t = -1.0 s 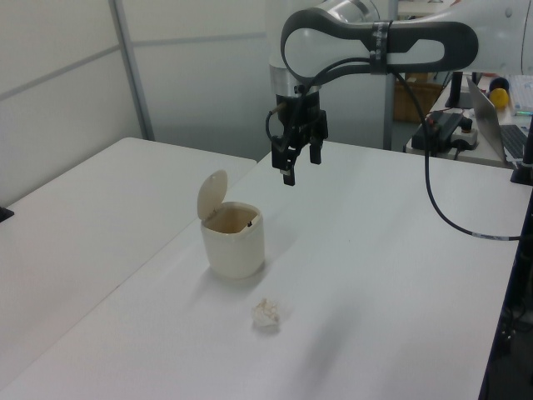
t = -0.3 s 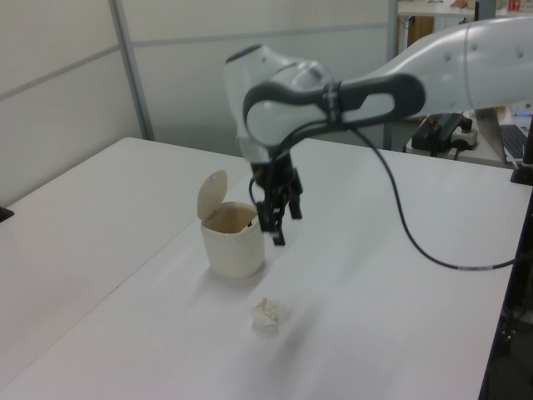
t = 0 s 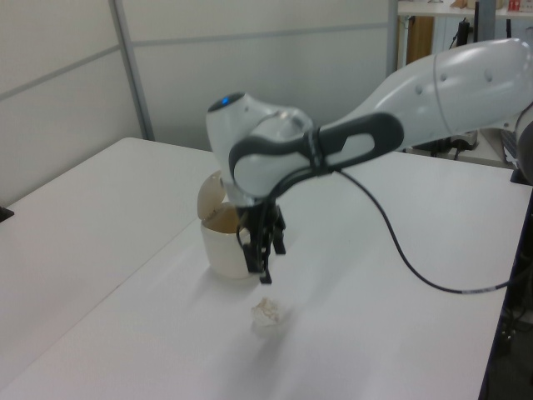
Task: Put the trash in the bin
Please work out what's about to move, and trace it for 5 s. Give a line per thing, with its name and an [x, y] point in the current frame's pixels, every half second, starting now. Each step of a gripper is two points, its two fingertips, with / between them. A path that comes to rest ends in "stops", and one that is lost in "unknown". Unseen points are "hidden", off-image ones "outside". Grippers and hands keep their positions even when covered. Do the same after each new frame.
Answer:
crumpled white paper: [266, 313] [266, 313] [265, 315] [263, 287] [263, 222] [242, 194] hidden hidden hidden hidden hidden
gripper: [283, 253]/[269, 280] [273, 290]/[264, 315] [270, 301]/[267, 309] [261, 287]/[261, 288] [280, 201]/[280, 201] [250, 182]/[249, 183] [244, 176]/[236, 183] [261, 178]/[240, 194] [291, 175]/[266, 195] [326, 153]/[301, 174] [326, 153]/[302, 174]

